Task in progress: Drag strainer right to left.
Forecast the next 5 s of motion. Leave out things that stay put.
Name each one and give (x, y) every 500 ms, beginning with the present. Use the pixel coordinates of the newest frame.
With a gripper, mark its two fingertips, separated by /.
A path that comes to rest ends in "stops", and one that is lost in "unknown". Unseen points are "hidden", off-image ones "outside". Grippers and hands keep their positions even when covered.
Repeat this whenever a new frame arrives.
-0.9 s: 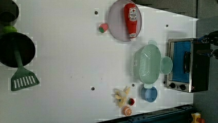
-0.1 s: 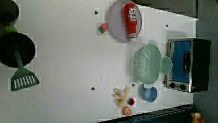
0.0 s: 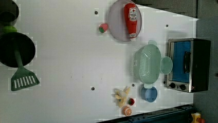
green oval strainer: (147, 64) (147, 64) (147, 64) (147, 64) (145, 65) (138, 64) (130, 64) (121, 64) (112, 64) (104, 63) (95, 64)
black robot gripper: outside (172, 64)/(177, 78) (152, 62)/(156, 76) (142, 62)/(143, 76) (138, 63)/(137, 76) (130, 63)/(129, 76) (121, 62)/(120, 77) (111, 61)/(110, 76) (101, 60)/(99, 76) (92, 60)/(90, 76) (81, 60)/(80, 77)

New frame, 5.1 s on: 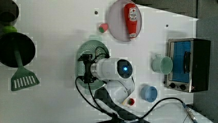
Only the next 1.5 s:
green oval strainer: (93, 65) (88, 64) stops
black robot gripper: (78, 60)/(77, 77) (75, 58)/(74, 76) (90, 62)/(91, 81) (162, 39)/(166, 59)

